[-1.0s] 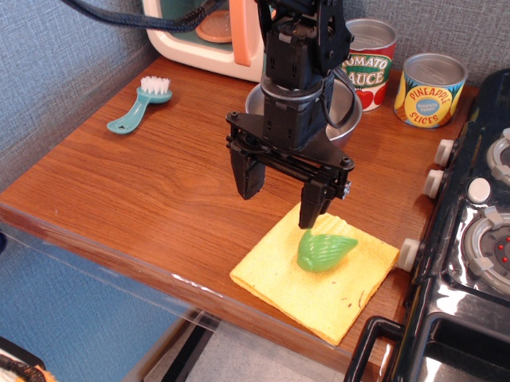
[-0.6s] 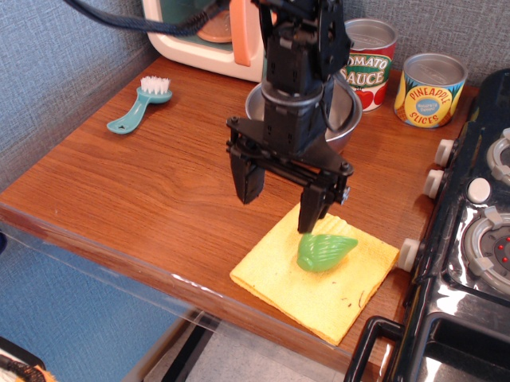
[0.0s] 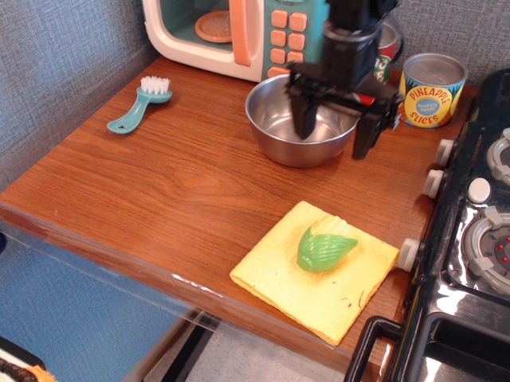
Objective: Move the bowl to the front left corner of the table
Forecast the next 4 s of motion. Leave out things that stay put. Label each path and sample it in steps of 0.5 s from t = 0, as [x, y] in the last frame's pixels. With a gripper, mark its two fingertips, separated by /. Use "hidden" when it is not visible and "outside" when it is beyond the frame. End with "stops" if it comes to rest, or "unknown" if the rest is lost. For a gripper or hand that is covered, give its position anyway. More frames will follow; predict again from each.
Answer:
silver metal bowl: [304, 119] [302, 116] [293, 99] [284, 82] [249, 62] [140, 113] [92, 149] [80, 165] [82, 171]
black robot gripper: [304, 136]/[359, 157] [321, 133]/[370, 152] [322, 116]/[356, 130] [324, 99]/[343, 108] [301, 83]/[312, 88] [196, 136]/[207, 142] [144, 172]/[156, 179] [129, 188]/[141, 194] [116, 183]/[158, 197]

